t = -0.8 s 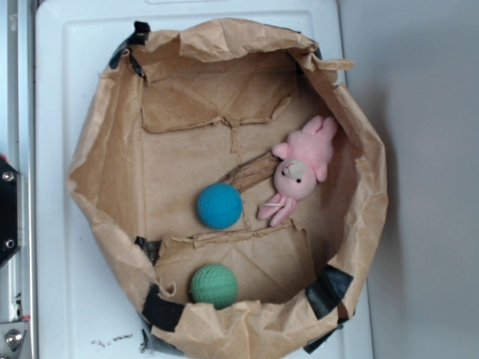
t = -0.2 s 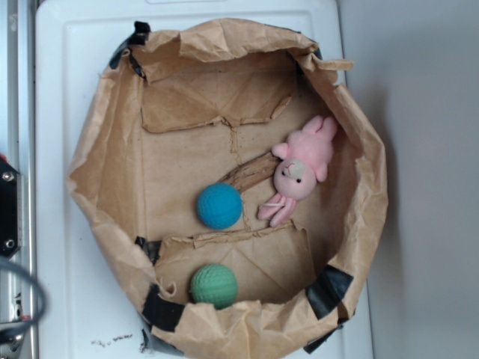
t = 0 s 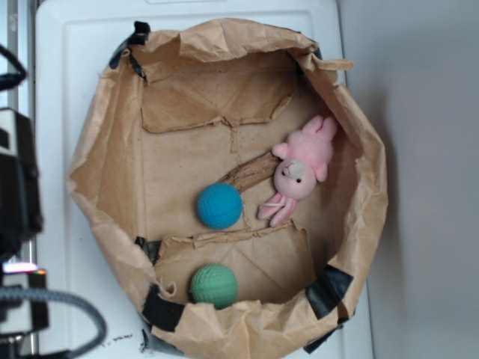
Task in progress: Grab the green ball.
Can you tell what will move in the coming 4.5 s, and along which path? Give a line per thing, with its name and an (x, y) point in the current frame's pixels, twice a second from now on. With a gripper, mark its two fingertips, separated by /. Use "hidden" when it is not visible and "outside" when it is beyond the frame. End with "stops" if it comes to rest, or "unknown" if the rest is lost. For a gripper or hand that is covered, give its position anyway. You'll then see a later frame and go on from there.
green ball: (214, 286) (214, 286) hidden hidden hidden hidden (214, 286) hidden hidden (209, 240)
robot gripper: outside (94, 243)/(157, 307) (153, 251)/(228, 307) (163, 239)/(238, 293) (171, 234)/(244, 284) (177, 238)/(245, 284) (183, 243)/(247, 284) (187, 256)/(242, 290) (191, 270)/(237, 297) (186, 238)/(234, 267)

